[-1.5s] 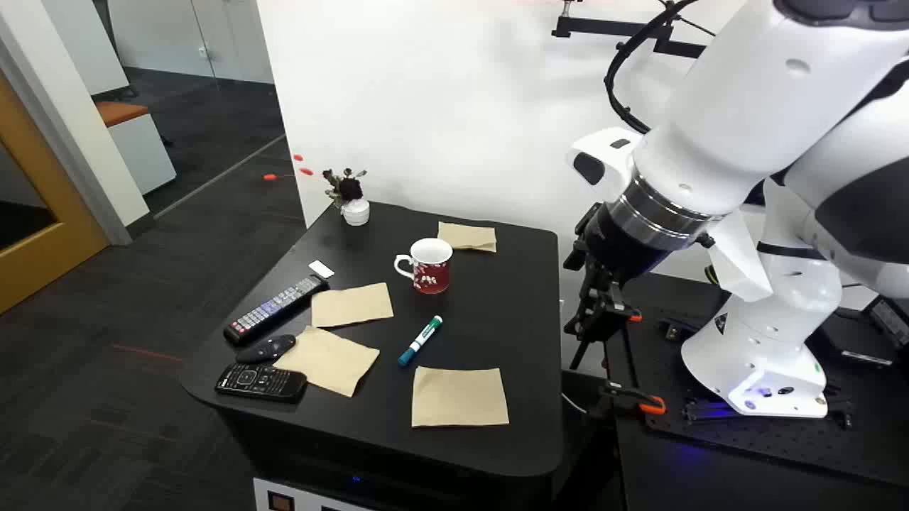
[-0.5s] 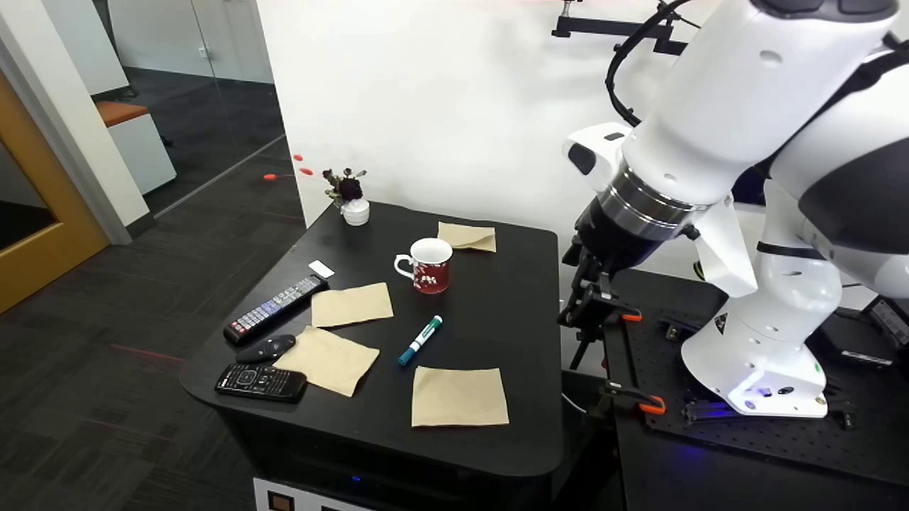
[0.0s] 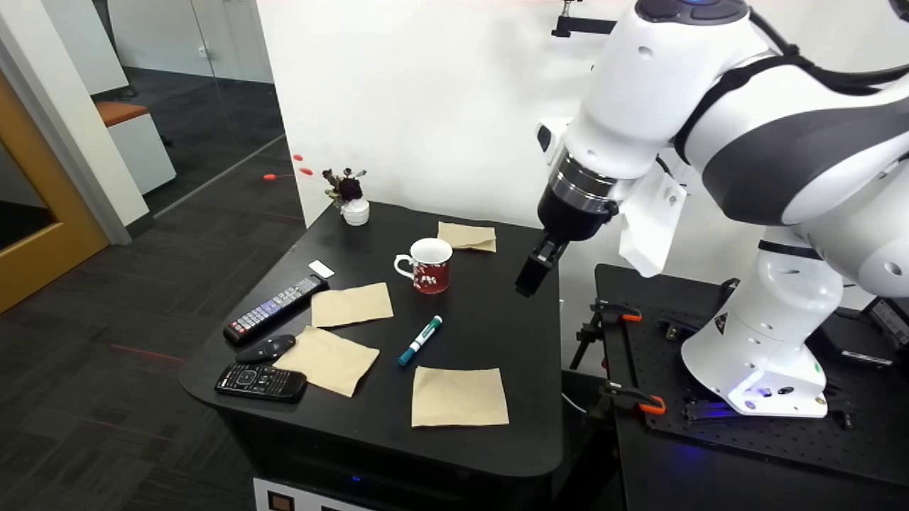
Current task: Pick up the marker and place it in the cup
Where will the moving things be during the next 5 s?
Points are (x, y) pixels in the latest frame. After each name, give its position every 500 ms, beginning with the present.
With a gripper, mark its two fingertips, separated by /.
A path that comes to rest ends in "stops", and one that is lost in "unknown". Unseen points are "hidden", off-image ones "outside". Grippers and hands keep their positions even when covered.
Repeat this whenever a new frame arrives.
teal and white marker: (420, 342) (420, 342) (420, 342) (420, 342) (420, 342) (420, 342) (420, 342) (420, 342) (418, 339) (419, 333) (426, 302)
gripper: (547, 251)/(524, 292) (520, 262)/(482, 289) (492, 276)/(443, 286) (465, 289)/(415, 286) (455, 309)/(408, 301) (449, 328)/(406, 318) (445, 331)/(405, 320) (441, 335)/(406, 326) (429, 335)/(416, 332) (424, 333)/(415, 331) (432, 298)/(422, 296)

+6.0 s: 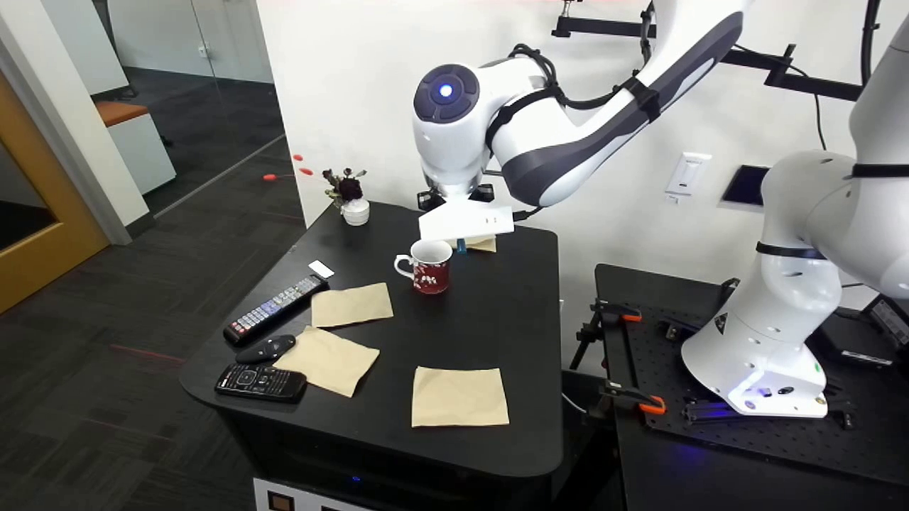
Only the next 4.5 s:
gripper: (461, 216)/(452, 217) (457, 209)/(448, 210) (459, 217)/(450, 219) (457, 206)/(448, 207) (449, 202)/(440, 202) (446, 214)/(437, 214) (444, 213)/(435, 214) (440, 215)/(432, 215) (440, 224)/(431, 225) (446, 232)/(425, 234)

